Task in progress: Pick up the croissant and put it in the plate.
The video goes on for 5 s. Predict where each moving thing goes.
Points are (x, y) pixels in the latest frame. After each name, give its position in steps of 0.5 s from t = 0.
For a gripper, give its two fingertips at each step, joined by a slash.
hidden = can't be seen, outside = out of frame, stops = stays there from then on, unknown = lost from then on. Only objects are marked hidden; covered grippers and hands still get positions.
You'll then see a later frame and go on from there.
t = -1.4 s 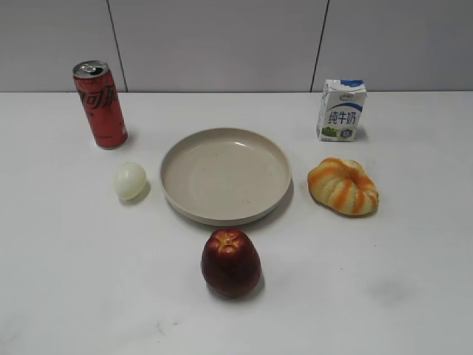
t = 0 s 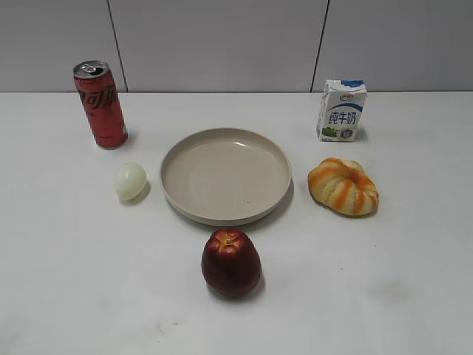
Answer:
orange striped croissant: (343, 186) (343, 187) (344, 187) (336, 185) (295, 172) (254, 158) (239, 159) (239, 168) (239, 177) stops
black robot gripper: outside outside outside (321, 185)/(339, 172) (278, 173)/(297, 160) (234, 161)/(255, 147) outside outside outside outside outside

